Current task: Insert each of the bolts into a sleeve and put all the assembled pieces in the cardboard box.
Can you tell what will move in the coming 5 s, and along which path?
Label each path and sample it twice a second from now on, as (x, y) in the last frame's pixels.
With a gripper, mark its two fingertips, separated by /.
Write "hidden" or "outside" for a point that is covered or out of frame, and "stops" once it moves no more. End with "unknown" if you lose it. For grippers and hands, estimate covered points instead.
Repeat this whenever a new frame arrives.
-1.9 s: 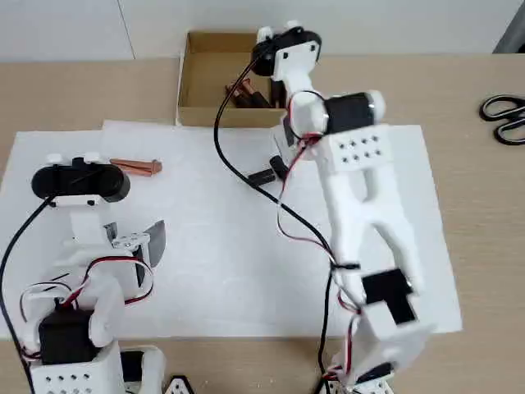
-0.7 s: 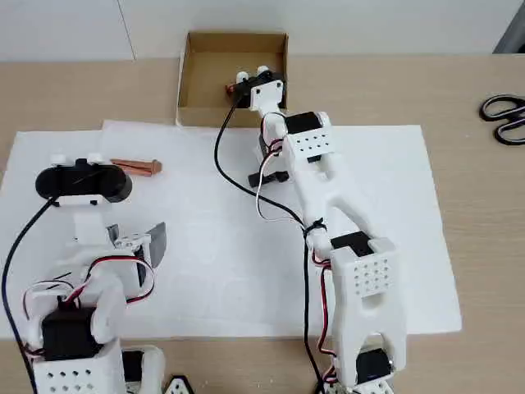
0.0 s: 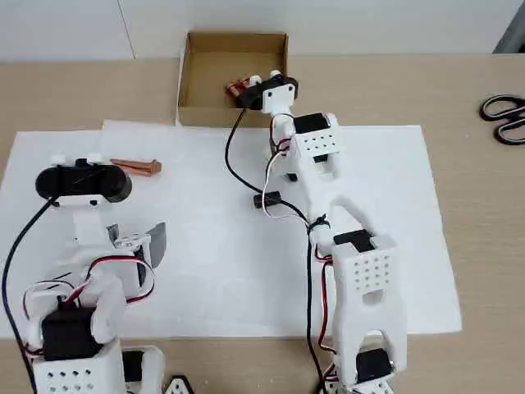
black sleeve: (290, 171) (310, 180) (316, 195) (316, 198) (320, 195) (324, 183) (334, 180) (333, 185) stops
left gripper: (116, 224)/(165, 222) (116, 224)/(165, 222) (116, 224)/(165, 222) (116, 224)/(165, 222) (115, 217)/(164, 214) (110, 179)/(158, 175) (95, 158)/(141, 142) (98, 179)/(139, 157) (102, 186)/(131, 164) (107, 193)/(123, 171) (107, 193)/(117, 176)
right gripper: (281, 169)/(299, 164) (300, 176)/(318, 172) (306, 189)/(325, 186) (307, 192)/(326, 190) (311, 189)/(329, 187) (315, 177)/(333, 175) (324, 174)/(343, 173) (323, 179)/(342, 178) stops

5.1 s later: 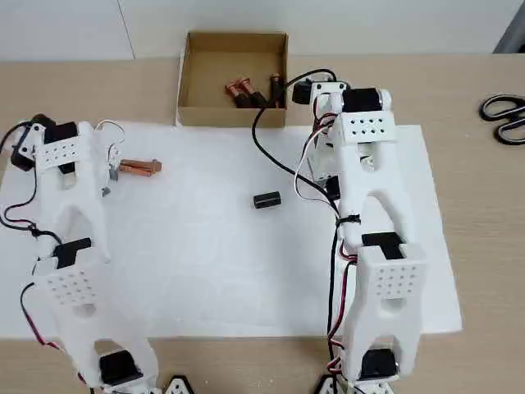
black sleeve: (333, 188) (333, 188) (333, 188) (333, 188) (334, 186) (336, 176) hidden hidden (291, 222) (293, 223) (279, 228)
copper bolt: (128, 169) (128, 169) (126, 174) (124, 179) (125, 172) (133, 131) (145, 118) (157, 139) (205, 148) (227, 147) (263, 130)
left gripper: (107, 192)/(116, 177) (101, 178)/(112, 161) (104, 182)/(113, 166) (107, 184)/(115, 169) (112, 166)/(119, 158) (122, 123)/(131, 118) (140, 120)/(155, 118) (154, 141)/(171, 142) (201, 151)/(217, 152) (222, 149)/(239, 150) (257, 128)/(273, 127)
right gripper: (323, 181)/(342, 180) (323, 181)/(342, 180) (323, 181)/(342, 180) (323, 181)/(342, 180) (324, 179)/(343, 177) (330, 168)/(349, 166) (344, 164)/(363, 160) (320, 183)/(336, 174) (282, 230)/(299, 221) (282, 225)/(301, 219) (268, 230)/(287, 223)

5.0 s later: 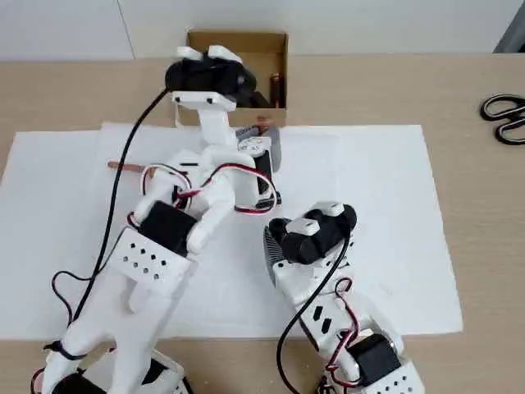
copper bolt: (263, 130) (275, 163) (275, 168) (276, 172) (276, 188) (276, 203) (274, 208) (274, 209) (273, 212) (272, 213) (275, 220)
left gripper: (257, 128)/(273, 127) (268, 164)/(283, 163) (269, 169)/(283, 168) (269, 174)/(283, 173) (268, 189)/(283, 190) (269, 203)/(284, 205) (268, 209)/(283, 212) (267, 210)/(282, 213) (266, 212)/(281, 215) (266, 213)/(281, 217) (267, 214)/(292, 222)

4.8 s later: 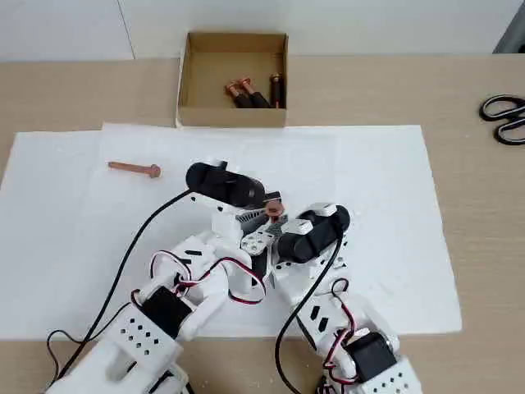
black sleeve: hidden (276, 235) (276, 234) (281, 178) (285, 122) (289, 66) hidden hidden hidden (254, 89) (256, 89)
copper bolt: (275, 213) (276, 229) (276, 228) (280, 172) (284, 116) (289, 60) hidden hidden hidden hidden (260, 93)
left gripper: (266, 213)/(285, 218) (270, 215)/(302, 230) (227, 199)/(268, 206) (190, 212)/(231, 213) (153, 225)/(194, 220) (116, 238)/(157, 227) stops
right gripper: (268, 236)/(286, 228) (268, 236)/(286, 228) (267, 235)/(286, 228) (270, 180)/(290, 173) (274, 125)/(294, 119) (278, 71)/(298, 64) (257, 47)/(276, 41) (256, 68)/(275, 62) (259, 77)/(288, 69) (261, 68)/(297, 60) (274, 71)/(312, 65)

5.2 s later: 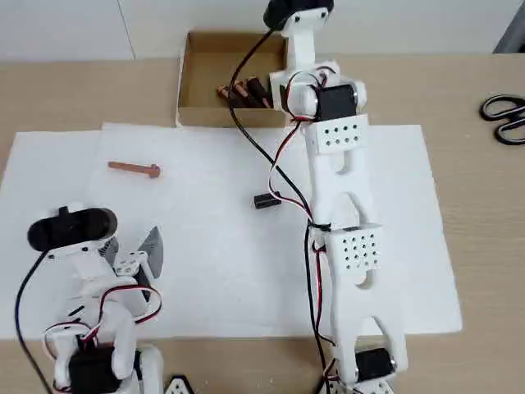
black sleeve: (267, 200) (267, 200) (267, 200) (267, 200) hidden hidden hidden hidden (316, 179) (315, 188) (316, 189)
right gripper: (283, 79)/(321, 74) (273, 111)/(303, 98) (263, 142)/(285, 123) (253, 174)/(267, 148) (258, 196)/(261, 168) (262, 209)/(258, 184) (269, 205)/(267, 186) (289, 188)/(295, 175) (306, 175)/(324, 170) (305, 183)/(324, 180) (307, 184)/(325, 181)

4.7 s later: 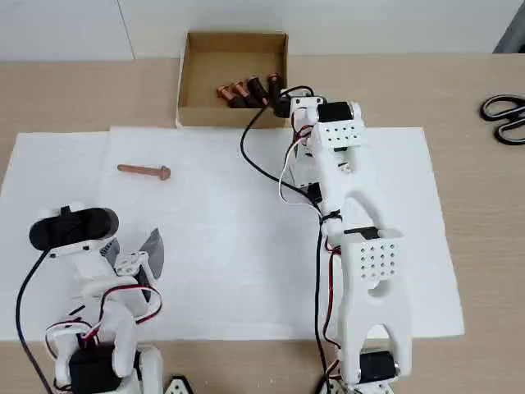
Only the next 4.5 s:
black sleeve: (315, 192) (317, 187) (319, 182) (325, 180) (330, 179) stops
left gripper: (116, 238)/(157, 227) (114, 234)/(156, 225) (113, 231)/(155, 222) (103, 200)/(141, 203) (91, 162)/(124, 180) (98, 151)/(129, 172) (109, 147)/(140, 168) (120, 143)/(150, 163) (128, 150)/(151, 167) (135, 156)/(151, 167)
right gripper: (305, 186)/(324, 184) (307, 182)/(326, 179) (310, 177)/(329, 175) (315, 175)/(334, 173) (320, 174)/(339, 172) stops

